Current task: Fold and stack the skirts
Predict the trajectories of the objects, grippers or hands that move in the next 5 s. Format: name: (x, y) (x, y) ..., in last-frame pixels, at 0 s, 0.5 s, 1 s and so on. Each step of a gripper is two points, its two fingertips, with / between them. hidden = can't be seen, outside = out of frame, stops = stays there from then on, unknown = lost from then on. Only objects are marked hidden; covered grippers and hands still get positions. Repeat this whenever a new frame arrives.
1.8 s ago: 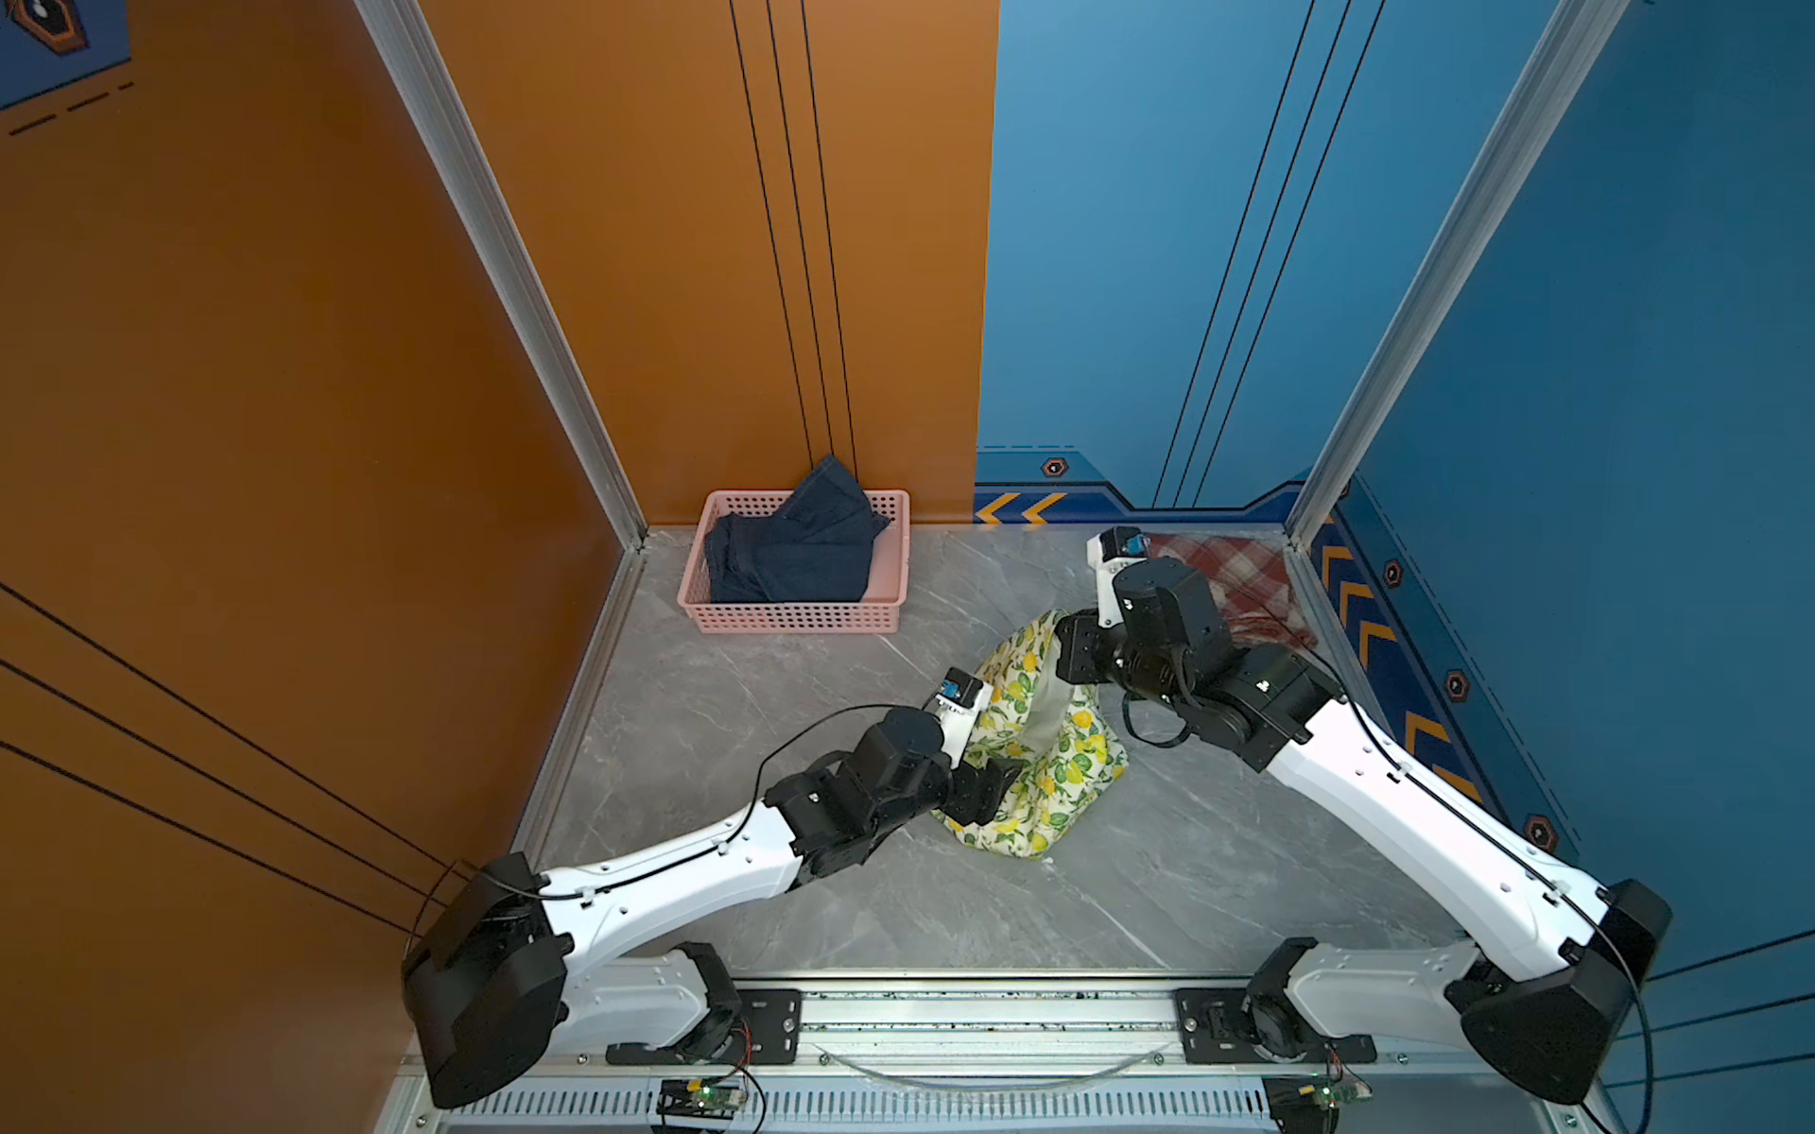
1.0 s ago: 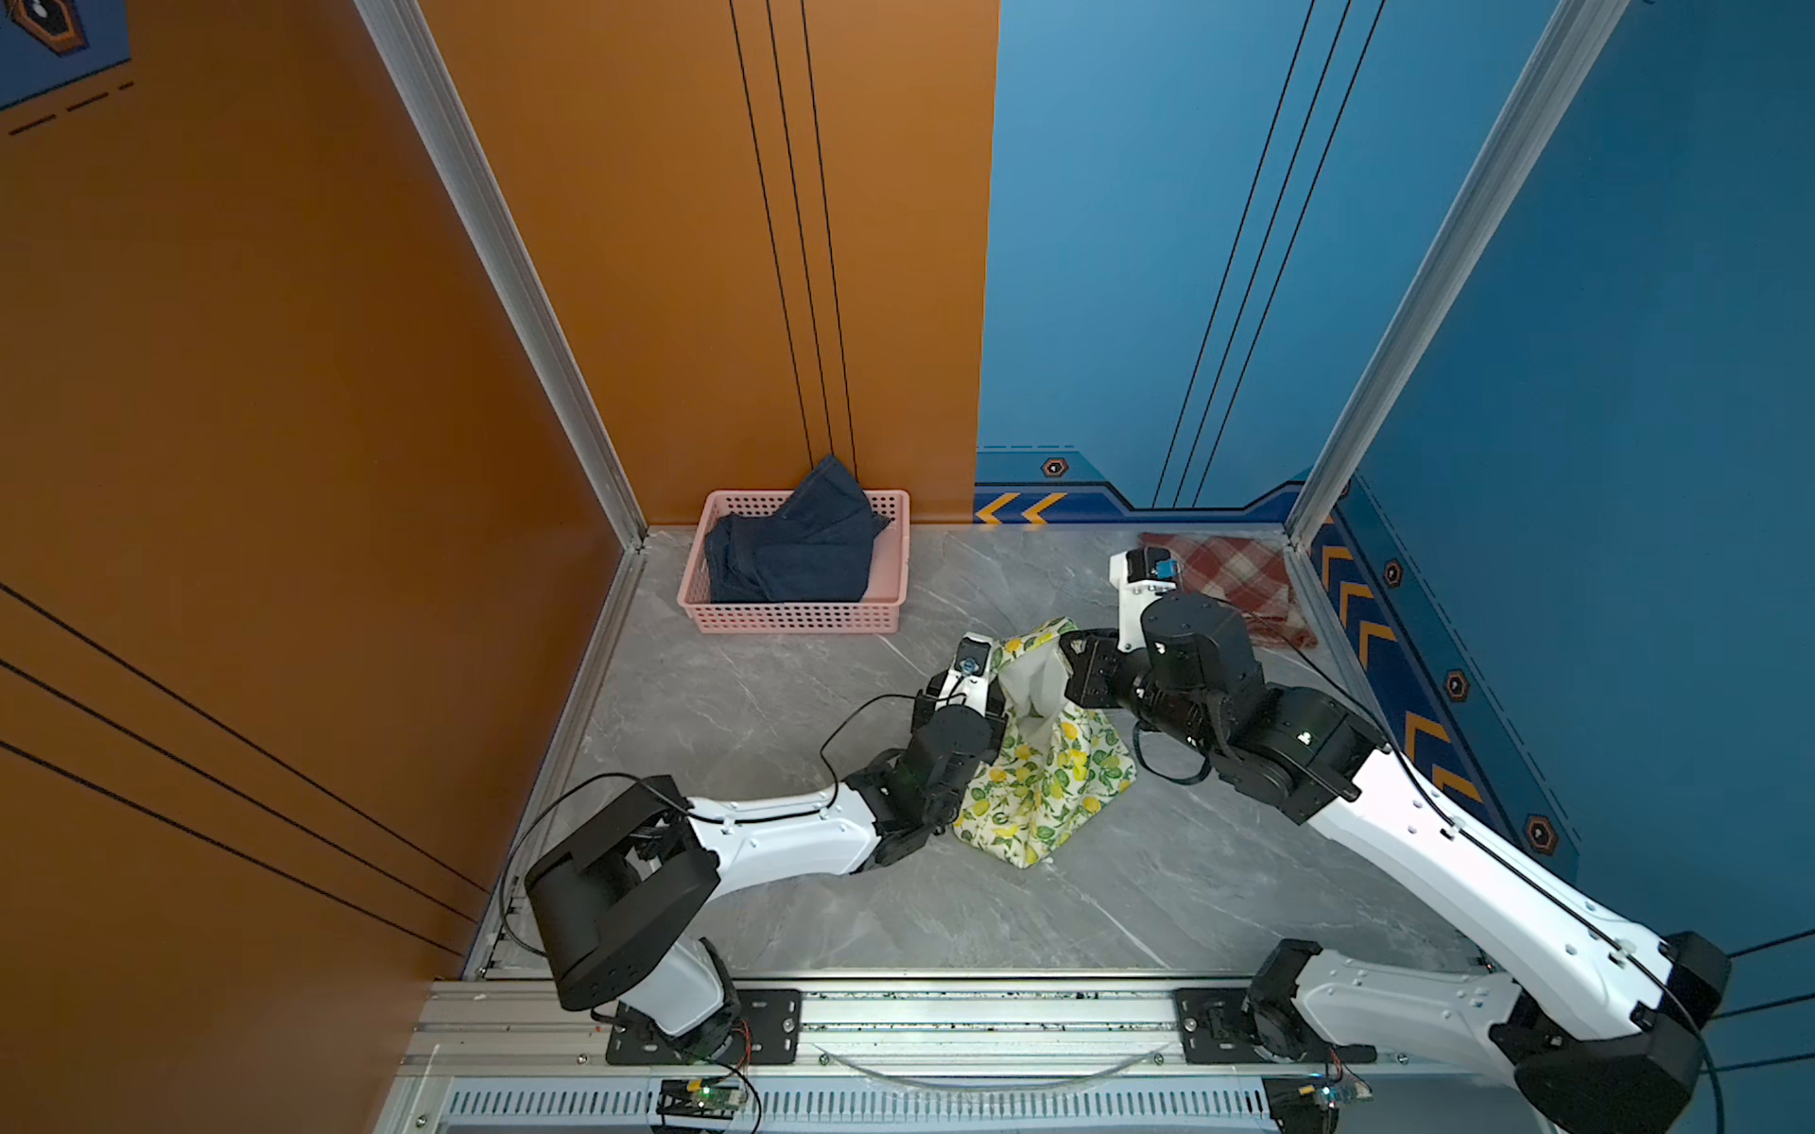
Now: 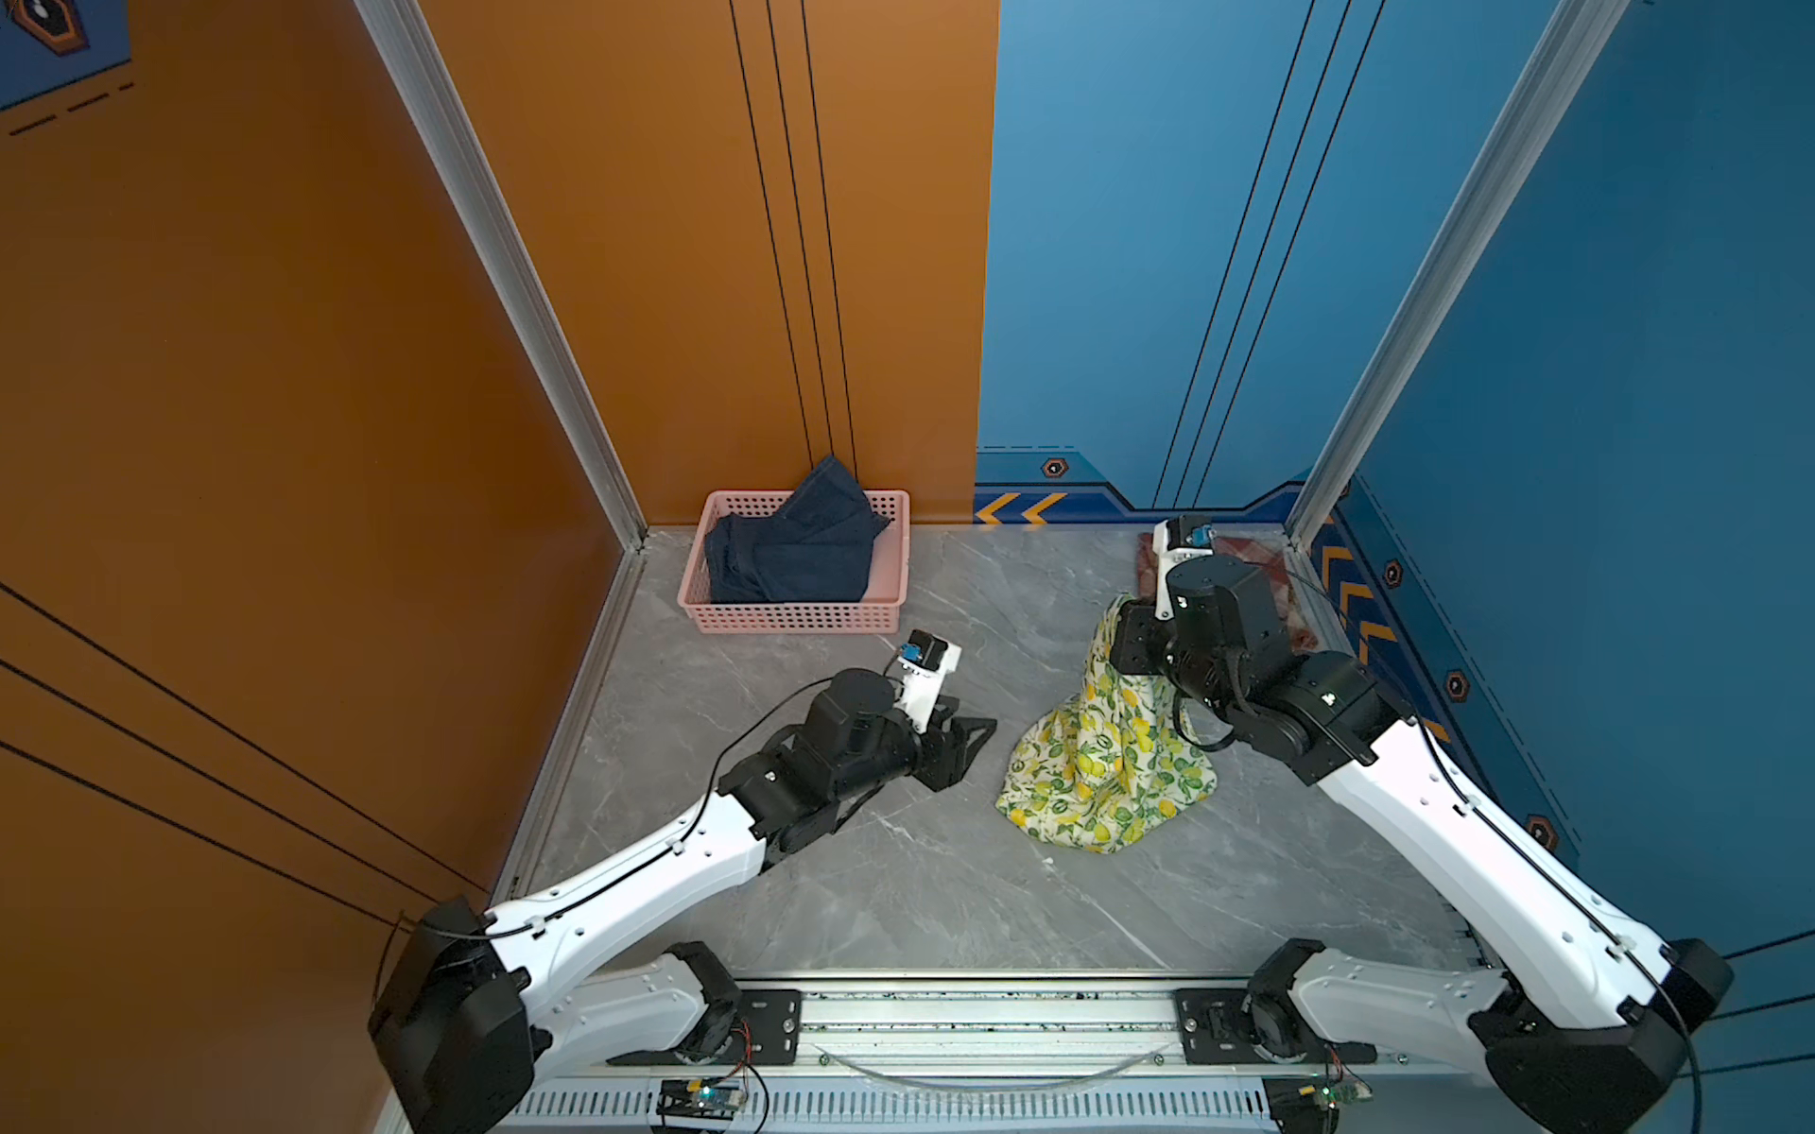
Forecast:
lemon print skirt: (1106, 754) (1123, 754) (1121, 754) (1105, 748) (1072, 735) (1050, 722) (1033, 730) (1006, 778) (1001, 788) (1006, 786) (1028, 725)
robot's left gripper: (964, 707)/(998, 729) (1042, 746)/(1089, 780) (1079, 717)/(1134, 736) (1053, 682)/(1064, 684) (993, 662)/(1003, 664) (984, 672)/(985, 672) (988, 662)/(989, 663) (968, 724)/(969, 724) (969, 726)/(969, 726) (953, 715)/(954, 715) (915, 628)/(916, 629)
robot's right gripper: (1123, 609)/(1124, 609) (1107, 622)/(1108, 622) (1111, 615)/(1113, 615) (1130, 617)/(1132, 617) (1141, 619)/(1142, 619) (1137, 613)/(1138, 613) (1126, 588)/(1128, 588) (1066, 693)/(1118, 696) (1093, 713)/(1143, 719) (1145, 731)/(1147, 731) (1199, 644)/(1200, 644)

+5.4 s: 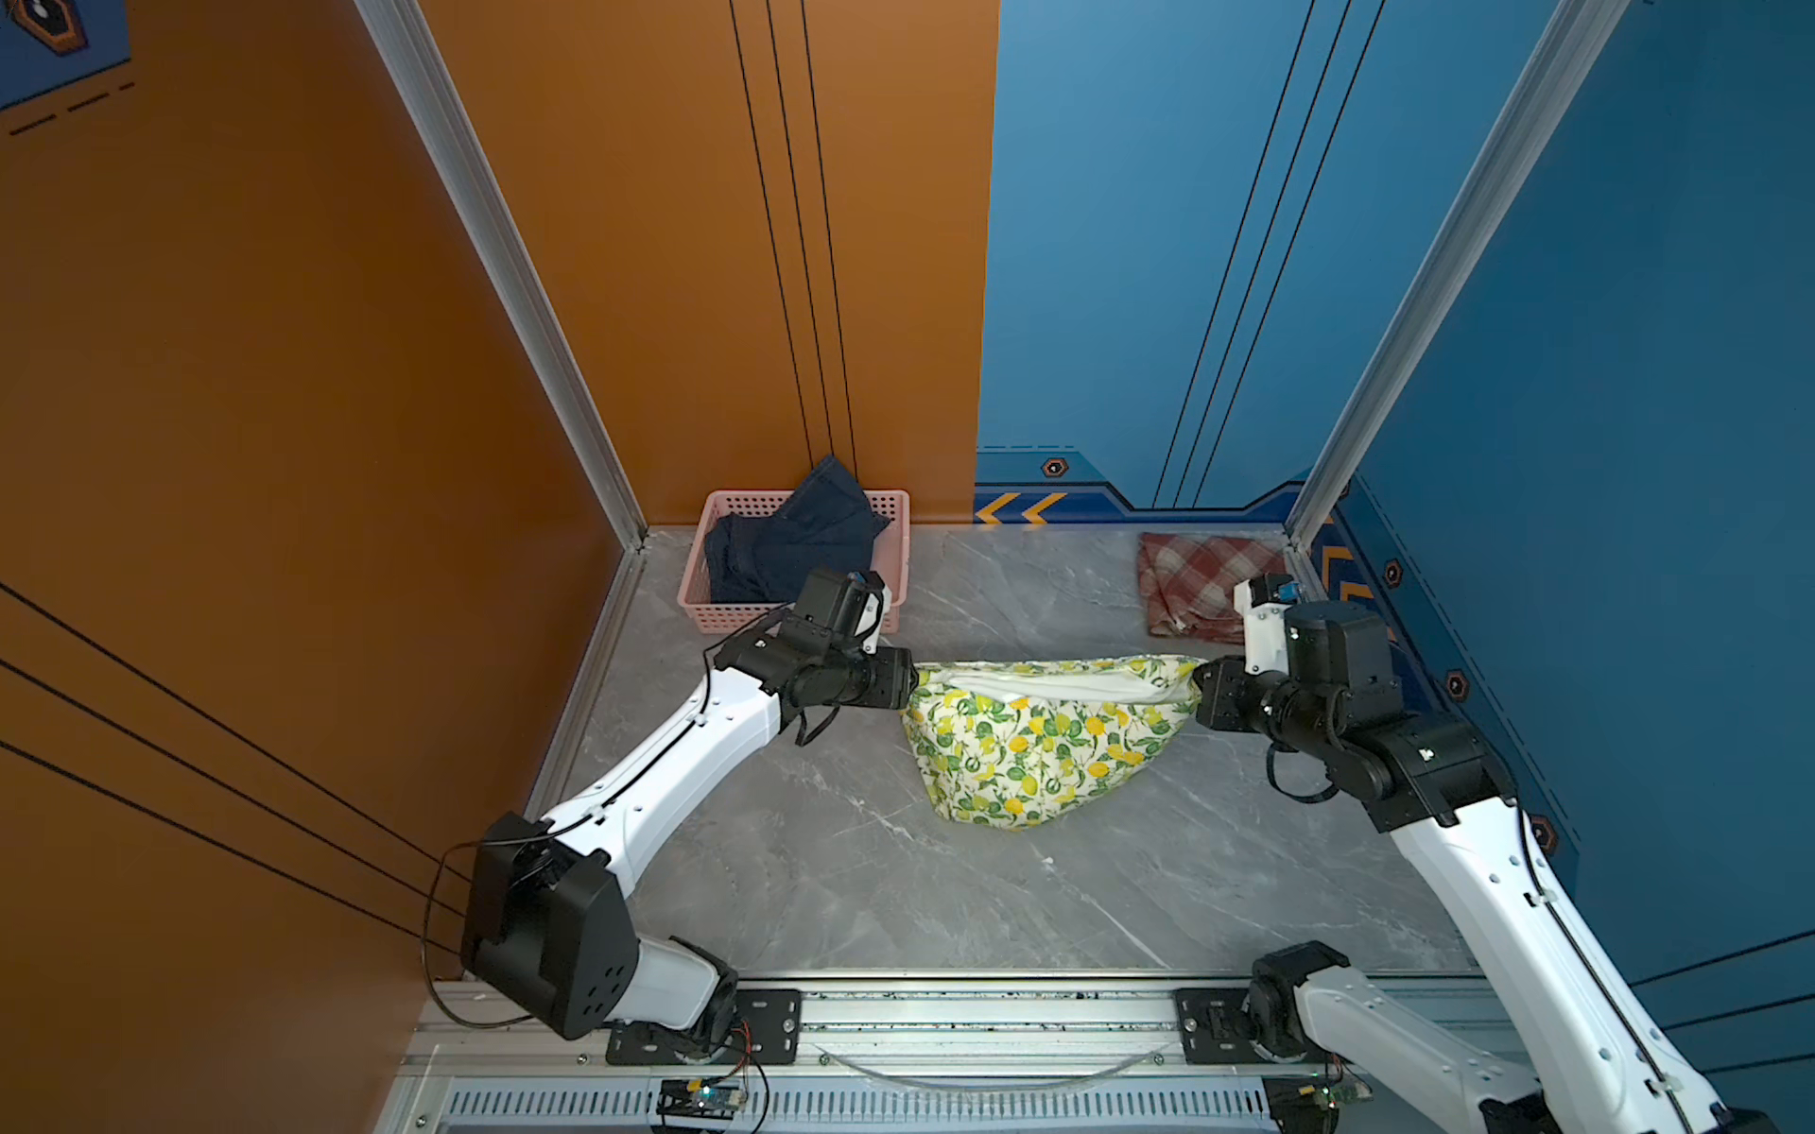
lemon print skirt: (1038, 731) (1045, 747) (1046, 755) (1042, 744) (1054, 708) (1092, 701) (1070, 728) (1023, 787) (1020, 796) (1018, 802) (1030, 793)
robot's left gripper: (877, 679)/(918, 682) (888, 712)/(937, 717) (899, 704)/(944, 709) (931, 660)/(932, 660) (901, 614)/(902, 614) (919, 635)/(920, 636) (894, 588)/(895, 588) (918, 638)/(957, 629) (883, 665)/(932, 662) (860, 744)/(912, 746) (854, 754)/(906, 757)
robot's right gripper: (1195, 675)/(1196, 675) (1176, 698)/(1177, 698) (1162, 698)/(1163, 698) (1172, 683)/(1173, 683) (1228, 618)/(1229, 619) (1252, 603)/(1253, 603) (1322, 607)/(1323, 607) (1123, 616)/(1178, 636) (1127, 714)/(1186, 735) (1145, 781)/(1192, 799) (1176, 783)/(1177, 784)

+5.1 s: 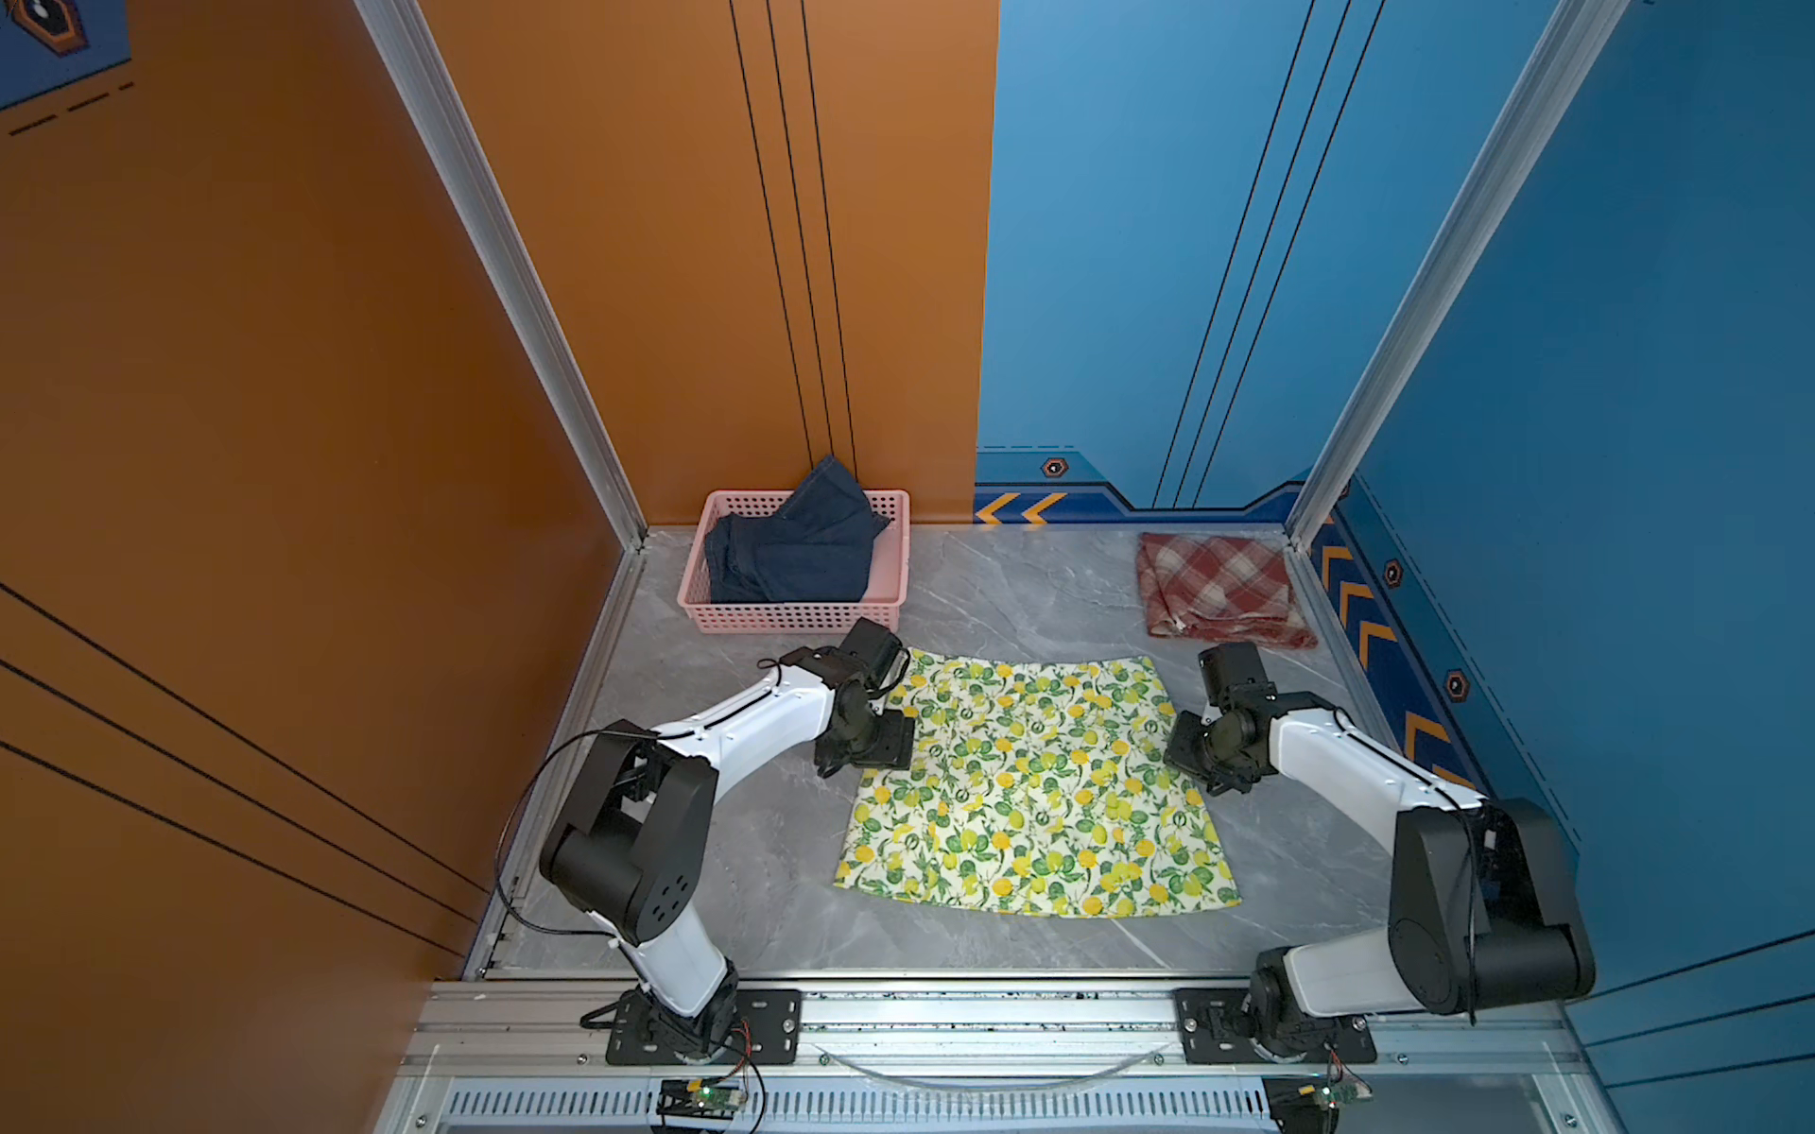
robot's left gripper: (854, 758)/(906, 760) (862, 764)/(913, 762) (862, 771)/(912, 767) (864, 770)/(912, 766) (893, 773)/(894, 773) (897, 771)/(897, 771) (897, 772)/(897, 772) (972, 797)/(973, 797) (938, 783)/(938, 783) (938, 778)/(948, 775) (949, 766)/(962, 760)
robot's right gripper: (1184, 763)/(1185, 763) (1195, 746)/(1247, 777) (1189, 789)/(1237, 820) (1199, 791)/(1236, 814) (1203, 789)/(1204, 789) (1047, 729)/(1048, 729) (978, 705)/(1028, 714) (1115, 689)/(1166, 715) (1036, 712)/(1082, 713) (992, 751)/(1020, 745) (1002, 761)/(1020, 757)

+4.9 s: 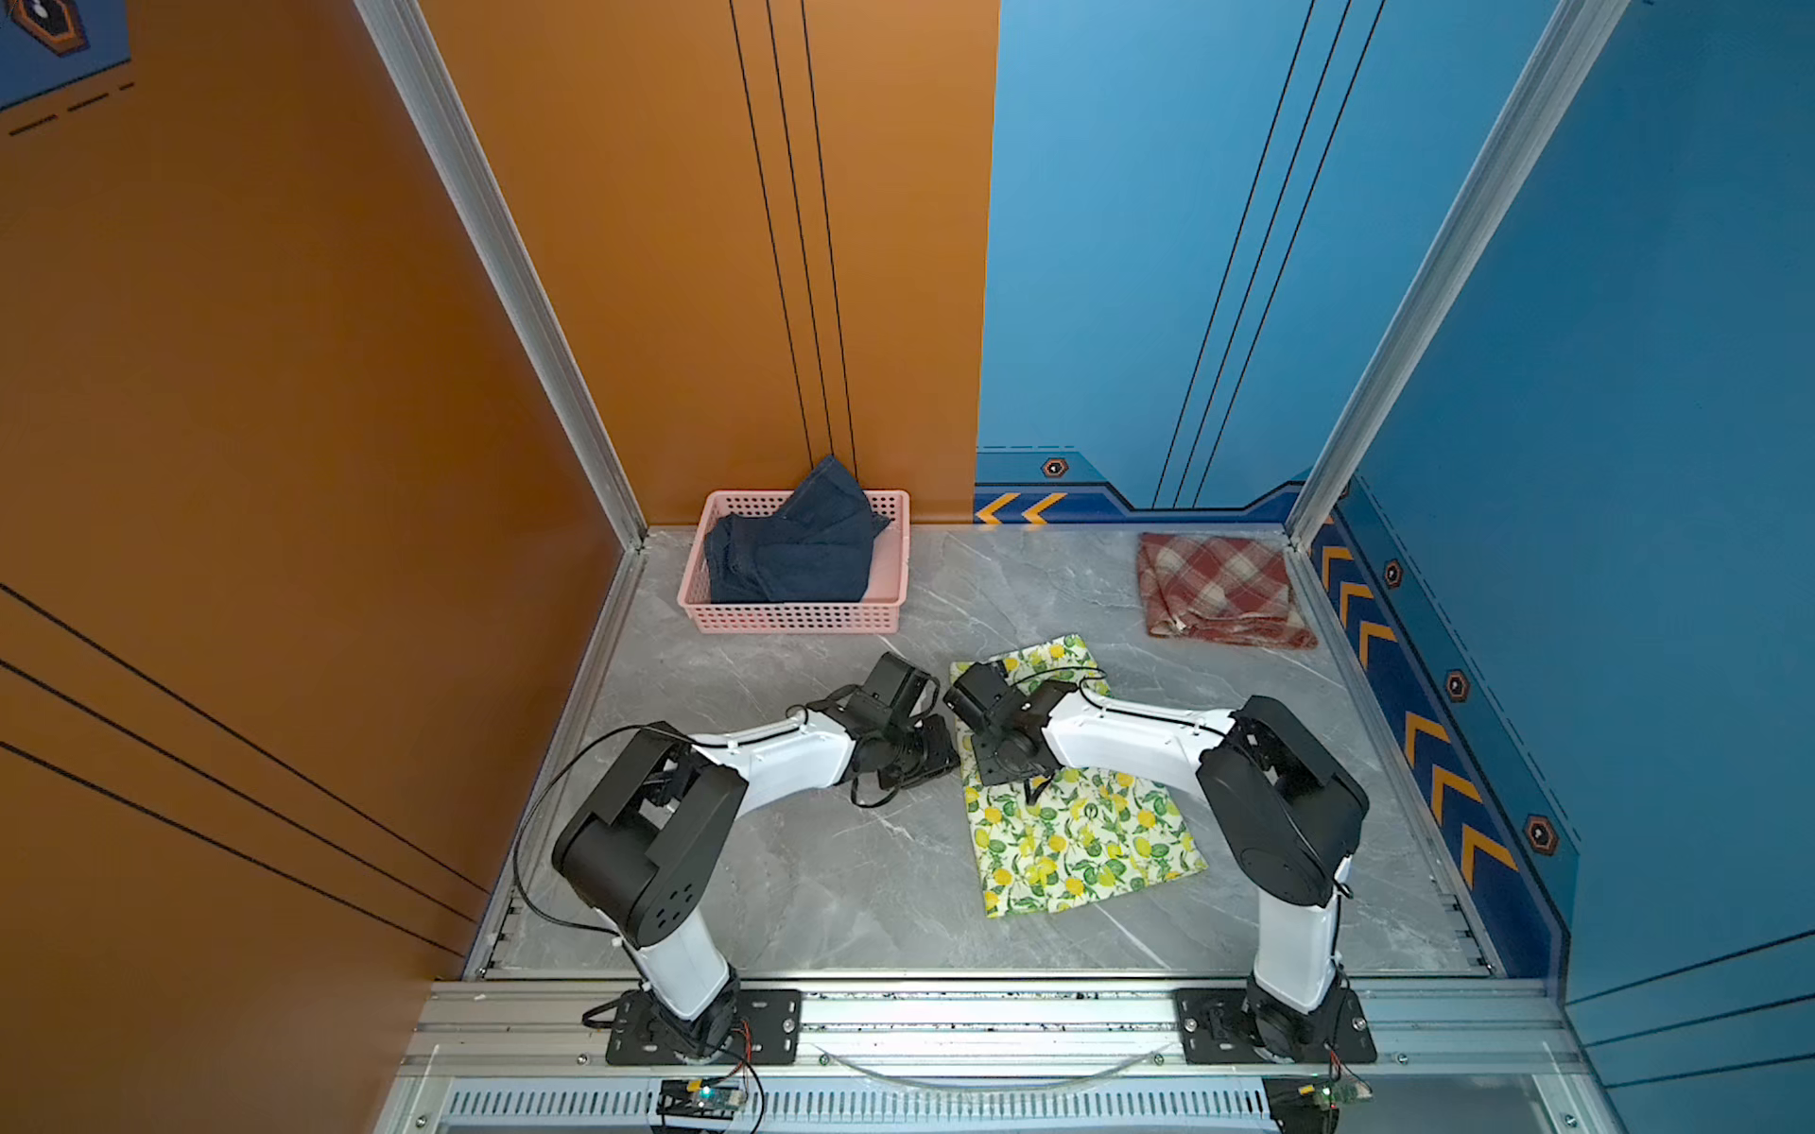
lemon print skirt: (1066, 785) (1066, 785) (1064, 785) (1061, 785) (1063, 785) (1059, 785) (1056, 785) (1057, 790) (1063, 791) (1112, 788) (1109, 788)
robot's left gripper: (947, 767)/(960, 761) (954, 773)/(966, 767) (962, 771)/(962, 771) (958, 770)/(958, 770) (955, 772)/(955, 772) (955, 772)/(955, 772) (957, 773)/(957, 773) (957, 773)/(957, 773) (988, 788)/(988, 788) (1029, 806)/(1029, 806) (959, 690)/(998, 688)
robot's right gripper: (1000, 761)/(1021, 756) (1012, 759)/(1013, 759) (1008, 760)/(1021, 757) (1008, 759)/(1014, 758) (1011, 758)/(1012, 758) (1011, 726)/(1012, 726) (986, 726)/(987, 726) (962, 732)/(1004, 735) (1041, 695)/(1082, 707) (1118, 687)/(1166, 705) (1144, 733)/(1196, 758)

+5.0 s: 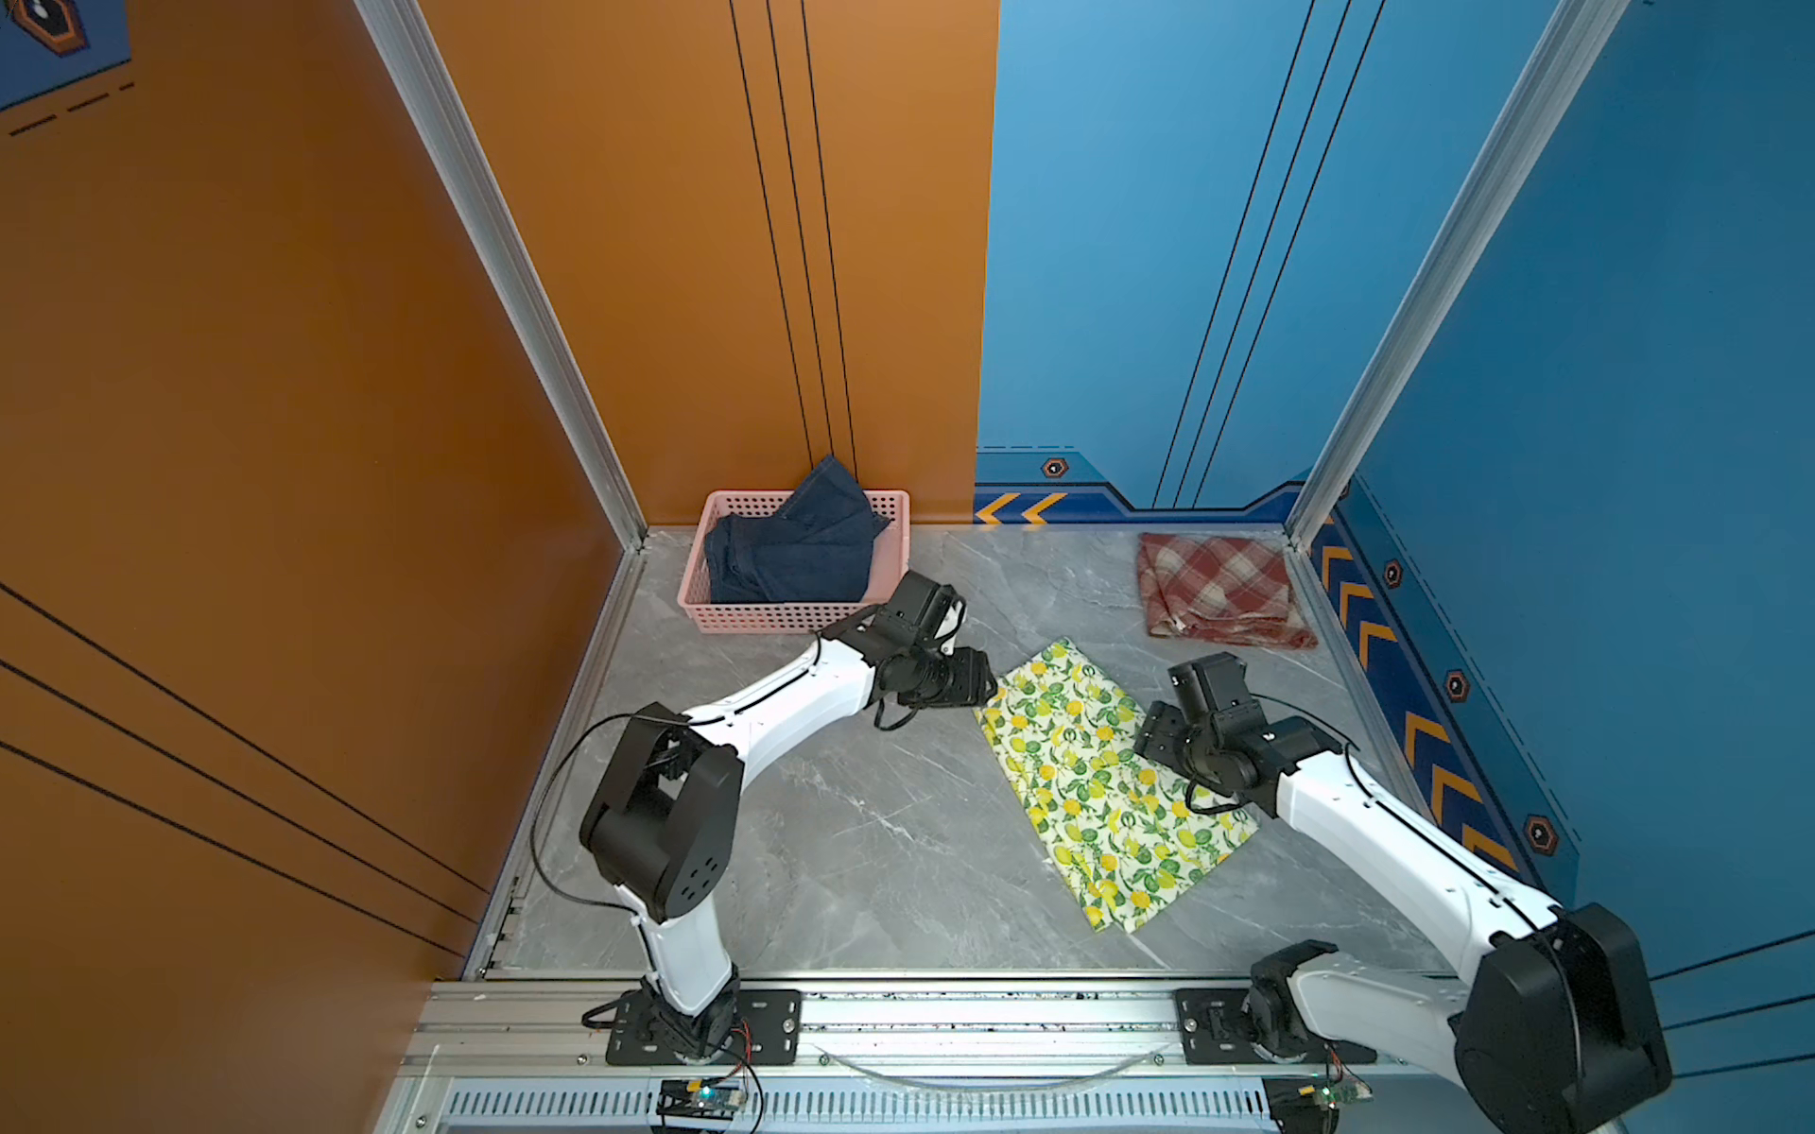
lemon print skirt: (1109, 788) (1106, 785) (1098, 780) (1069, 746) (1049, 760) stops
robot's left gripper: (959, 690)/(998, 688) (967, 688)/(1005, 696) (979, 687)/(982, 688) (941, 708)/(941, 708) (901, 785)/(935, 778) (906, 771)/(940, 765) (902, 777)/(935, 772) (902, 784)/(933, 781) (918, 787)/(919, 787) (924, 773)/(924, 773) (911, 740)/(911, 740)
robot's right gripper: (1144, 733)/(1196, 758) (1178, 771)/(1227, 808) (1171, 791)/(1215, 828) (1135, 721)/(1177, 749) (1115, 669)/(1164, 690) (1141, 781)/(1189, 808) (1148, 799)/(1190, 825) (1147, 804)/(1188, 829) (1151, 814)/(1188, 836) (1170, 829)/(1172, 830) (1169, 803)/(1170, 804)

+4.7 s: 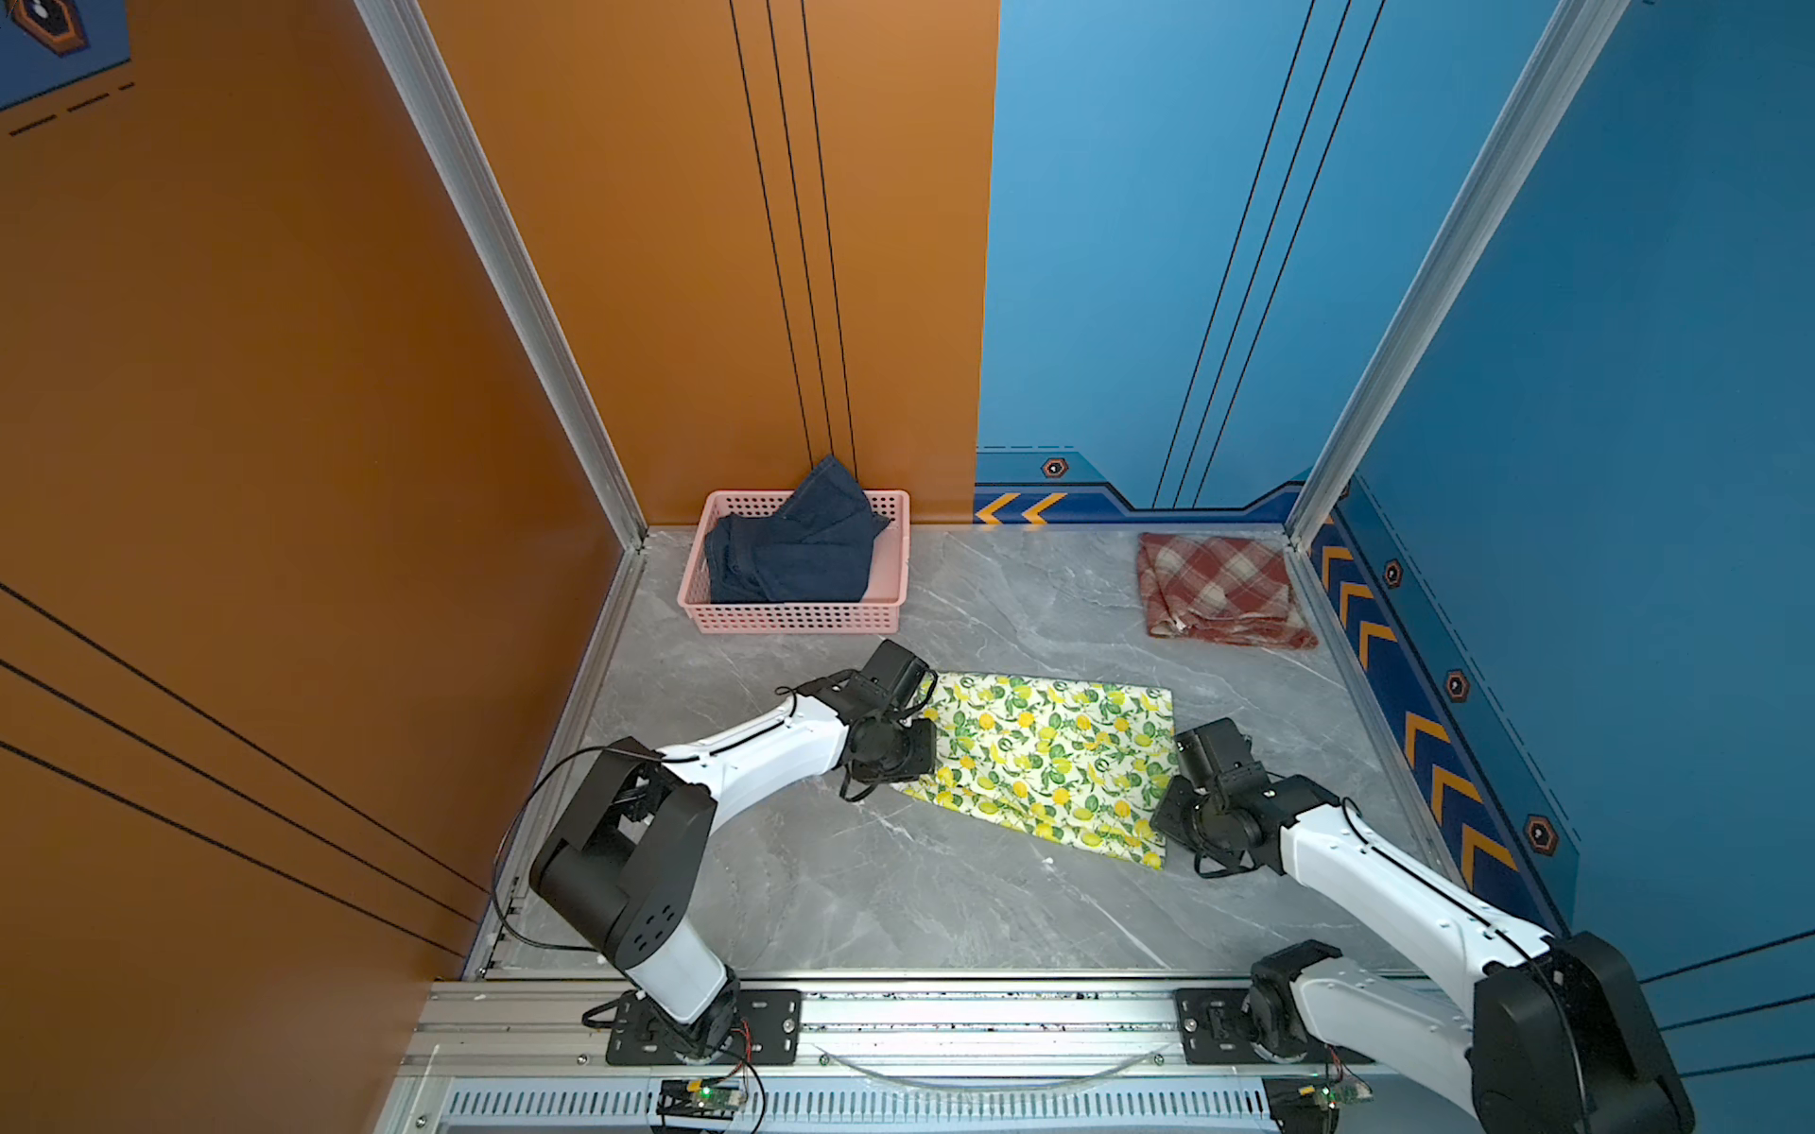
robot's left gripper: (922, 766)/(922, 766) (903, 738)/(903, 738) (891, 759)/(891, 759) (874, 774)/(903, 770) (935, 721)/(964, 721) (922, 773)/(945, 772) stops
robot's right gripper: (1172, 824)/(1172, 825) (1165, 806)/(1166, 807) (1155, 833)/(1156, 834) (1146, 823)/(1185, 842) (1101, 730)/(1145, 751) (1026, 682)/(1072, 707) (983, 648)/(1024, 680) (967, 646)/(1003, 678) (1008, 644)/(1044, 676) (1058, 650)/(1096, 685) (1119, 658)/(1164, 699)

